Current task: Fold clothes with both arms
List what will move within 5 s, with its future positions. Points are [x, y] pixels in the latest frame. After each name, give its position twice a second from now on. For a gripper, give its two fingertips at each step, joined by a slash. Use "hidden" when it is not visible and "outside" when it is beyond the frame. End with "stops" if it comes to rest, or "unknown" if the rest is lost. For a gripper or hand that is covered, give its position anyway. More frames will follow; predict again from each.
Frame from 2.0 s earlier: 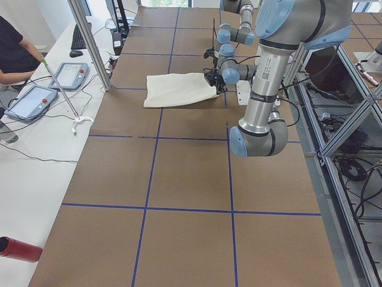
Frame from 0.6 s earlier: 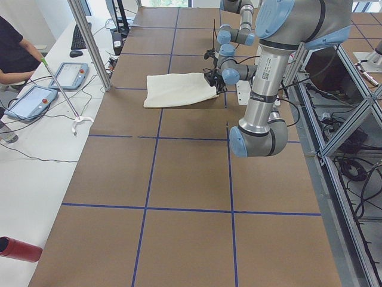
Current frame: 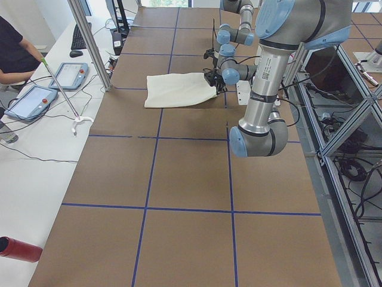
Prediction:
cream cloth: [180, 90] [180, 90] [181, 90] [186, 90] [196, 90] [192, 92] [186, 94] [181, 95] [176, 97] [173, 97] [173, 97]
robot's left gripper: [218, 94]/[218, 94] [218, 94]/[217, 94] [218, 94]/[218, 94] [226, 90]/[226, 90] [236, 84]/[236, 84] [220, 81]/[220, 81] [193, 87]/[193, 87] [177, 94]/[177, 94] [173, 96]/[173, 95] [171, 102]/[170, 100] [163, 107]/[159, 97]
robot's right gripper: [213, 81]/[217, 77] [213, 79]/[213, 79] [212, 78]/[212, 78] [218, 72]/[219, 72] [226, 67]/[226, 66] [208, 65]/[208, 65] [184, 75]/[184, 74] [173, 78]/[173, 78] [166, 77]/[167, 77] [161, 79]/[162, 79] [151, 73]/[159, 70]

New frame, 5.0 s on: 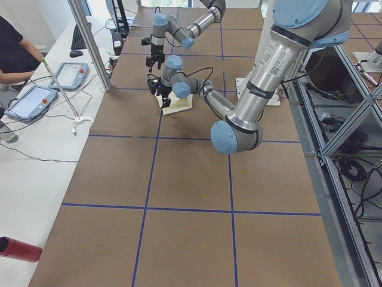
robot's left gripper: [163, 107]/[158, 97] [170, 102]/[166, 89] [182, 101]/[177, 88] [188, 100]/[182, 88] [195, 97]/[191, 84] [208, 96]/[204, 83] [211, 96]/[207, 83] [201, 106]/[200, 92] [174, 136]/[179, 122] [160, 181]/[173, 165] [163, 208]/[177, 191]
robot's right gripper: [151, 72]/[159, 69] [149, 65]/[158, 61] [149, 55]/[157, 50] [149, 53]/[157, 49] [149, 52]/[156, 48] [147, 50]/[155, 45] [149, 47]/[156, 43] [162, 35]/[166, 29] [176, 16]/[175, 10] [191, 6]/[189, 1] [200, 3]/outside

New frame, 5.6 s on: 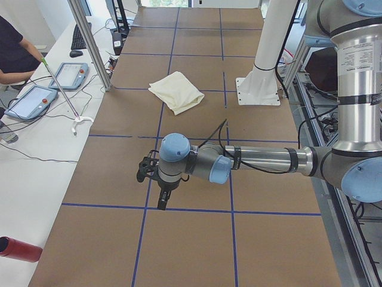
robot's left gripper: [162, 207]/[169, 186] [169, 202]/[173, 182] [170, 206]/[173, 185] stops

